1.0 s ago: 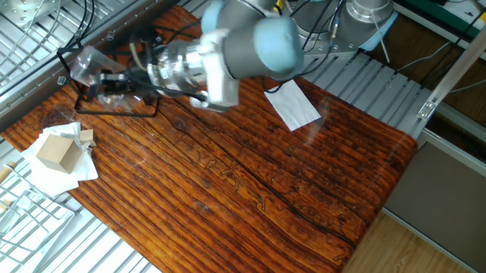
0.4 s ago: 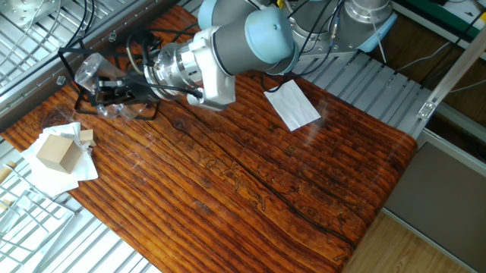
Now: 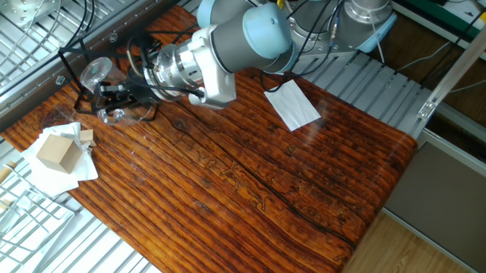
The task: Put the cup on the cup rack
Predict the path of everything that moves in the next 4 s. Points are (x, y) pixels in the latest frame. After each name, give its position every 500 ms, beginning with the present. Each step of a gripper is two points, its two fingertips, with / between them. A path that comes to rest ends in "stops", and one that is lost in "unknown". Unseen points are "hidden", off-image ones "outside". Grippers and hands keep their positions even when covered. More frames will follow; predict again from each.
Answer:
clear glass cup: (117, 93) (122, 98) (134, 101) (141, 99) stops
gripper: (98, 107)/(84, 105) (105, 113)/(89, 112) (121, 110)/(104, 110) (139, 109)/(123, 108) (148, 106)/(132, 105) (160, 108)/(154, 107) (189, 113)/(189, 113) (210, 121)/(209, 121) (197, 127)/(196, 127)

